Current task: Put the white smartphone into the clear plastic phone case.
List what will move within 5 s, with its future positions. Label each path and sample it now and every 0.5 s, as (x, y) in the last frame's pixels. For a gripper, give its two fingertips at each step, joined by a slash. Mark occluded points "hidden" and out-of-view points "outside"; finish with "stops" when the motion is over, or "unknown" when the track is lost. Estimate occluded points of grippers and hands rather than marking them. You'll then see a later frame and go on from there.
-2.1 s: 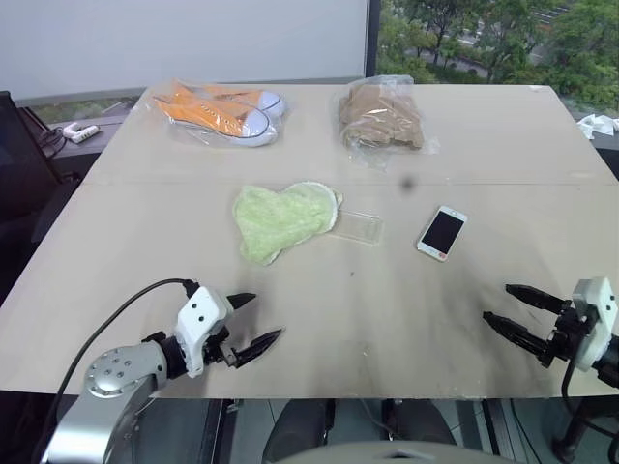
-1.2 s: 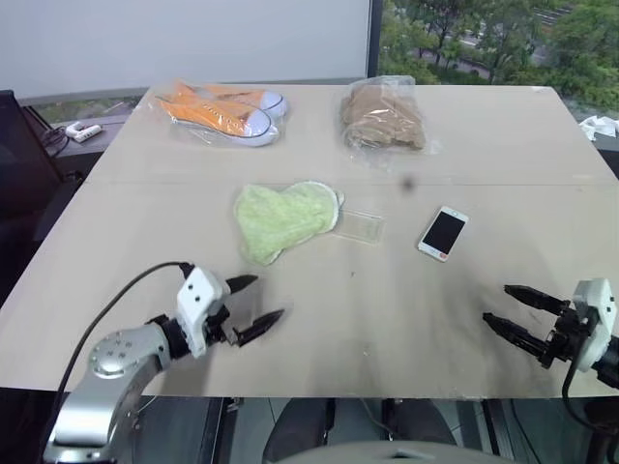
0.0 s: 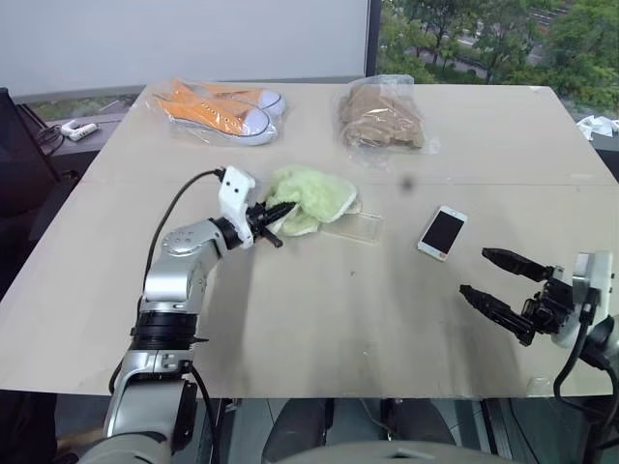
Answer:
light green cloth: (309, 199) (257, 176) (186, 160) (175, 163) (180, 163) (178, 165) (177, 165) (185, 162) (183, 163) (171, 166) (170, 167)
clear plastic phone case: (351, 225) (349, 223) (345, 221) (341, 221) (344, 222) (341, 222) (341, 226) (361, 263) (365, 279) (360, 279) (360, 277)
white smartphone: (443, 233) (442, 232) (439, 230) (434, 229) (438, 229) (435, 228) (434, 228) (439, 230) (437, 230) (431, 228) (430, 228)
left gripper: (292, 202)/(296, 204) (226, 160)/(243, 162) (148, 134)/(180, 135) (286, 190)/(304, 226) (339, 210)/(349, 246) (340, 215)/(346, 244) (343, 231)/(347, 241) (358, 253)/(364, 286) (350, 253)/(362, 298) (316, 239)/(331, 283) (296, 233)/(315, 275)
right gripper: (482, 251)/(459, 288) (483, 239)/(460, 274) (486, 226)/(460, 261) (482, 235)/(458, 269) (476, 246)/(453, 281) (477, 261)/(452, 296) (477, 258)/(452, 294) (475, 255)/(451, 290) (471, 234)/(444, 262) (440, 192)/(417, 217) (416, 189)/(402, 207)

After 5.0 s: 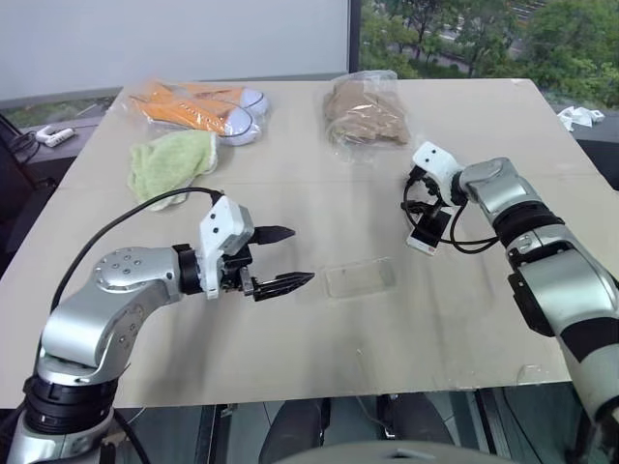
light green cloth: (170, 167) (185, 161) (177, 164) (176, 165) (177, 165) (172, 168) (169, 168) (170, 167) (174, 165) stops
white smartphone: (430, 228) (450, 240) (448, 248) (448, 248) (447, 249) (431, 253) (411, 253) (398, 253) (401, 268) (403, 278) (404, 281)
left gripper: (296, 233)/(315, 275) (303, 229)/(322, 272) (310, 229)/(327, 272) (309, 229)/(325, 273) (309, 231)/(324, 274) (306, 235)/(320, 279) (293, 233)/(306, 278) (286, 228)/(300, 271) (330, 226)/(343, 269) (365, 229)/(379, 271) (376, 256)/(383, 278)
right gripper: (416, 189)/(402, 207) (473, 210)/(456, 231) (477, 232)/(455, 256) (461, 239)/(430, 256) (462, 248)/(434, 263) (447, 252)/(423, 269) (423, 244)/(413, 268) (403, 234)/(412, 268) (404, 246)/(417, 281) (407, 257)/(419, 293) (407, 261)/(418, 296)

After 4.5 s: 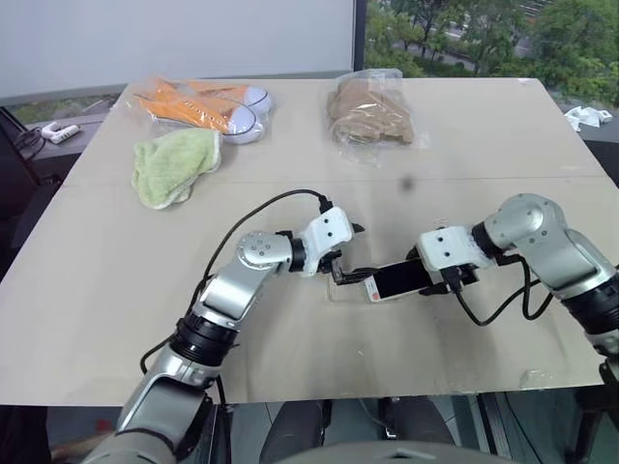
clear plastic phone case: (364, 282) (363, 285) (363, 288) (362, 292) (360, 291) (358, 290) (360, 289) (363, 289) (367, 290) (371, 290) (375, 290)
white smartphone: (403, 278) (404, 281) (405, 284) (404, 289) (390, 290) (374, 290) (372, 290) (374, 291) (377, 291) stops
left gripper: (365, 229)/(379, 271) (376, 256)/(383, 278) (386, 281)/(387, 284) (385, 282)/(386, 287) (382, 282)/(383, 287) (381, 281)/(382, 286) (376, 269)/(376, 273) (348, 262)/(348, 266) (324, 279)/(324, 283) (330, 284)/(330, 288) (337, 286)/(337, 290)
right gripper: (407, 257)/(419, 293) (407, 261)/(418, 296) (408, 264)/(418, 300) (412, 271)/(419, 307) (400, 274)/(403, 308) (385, 271)/(386, 309) (386, 259)/(387, 302) (407, 258)/(406, 287) (425, 280)/(425, 285) (420, 288)/(420, 292) (411, 291)/(411, 294)

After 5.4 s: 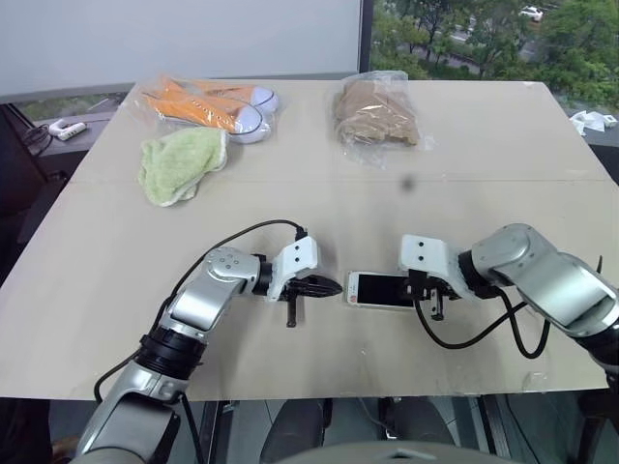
left gripper: (342, 287)/(342, 291) (338, 280)/(338, 283) (341, 283)/(341, 287) (346, 280)/(346, 284) (349, 276)/(349, 279) (368, 276)/(368, 280) (369, 282)/(369, 286) (365, 284)/(365, 288) (364, 286)/(364, 290) stops
right gripper: (398, 289)/(398, 293) (432, 274)/(432, 277) (432, 286)/(432, 290) (420, 286)/(420, 290) (423, 285)/(423, 289) (423, 276)/(423, 280) (398, 276)/(397, 280) (409, 276)/(408, 279) (406, 288)/(404, 292) (405, 293)/(403, 297) (403, 294)/(402, 298)

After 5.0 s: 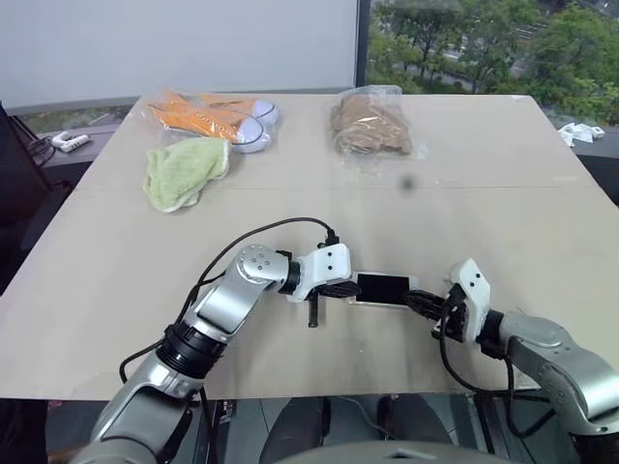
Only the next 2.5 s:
light green cloth: (185, 171) (190, 169) (200, 168) (197, 170) (195, 168) (193, 166)
right gripper: (403, 294)/(402, 298) (412, 288)/(411, 292) (418, 292)/(417, 296) (415, 297)/(414, 301) (427, 285)/(423, 291) (444, 270)/(435, 278)

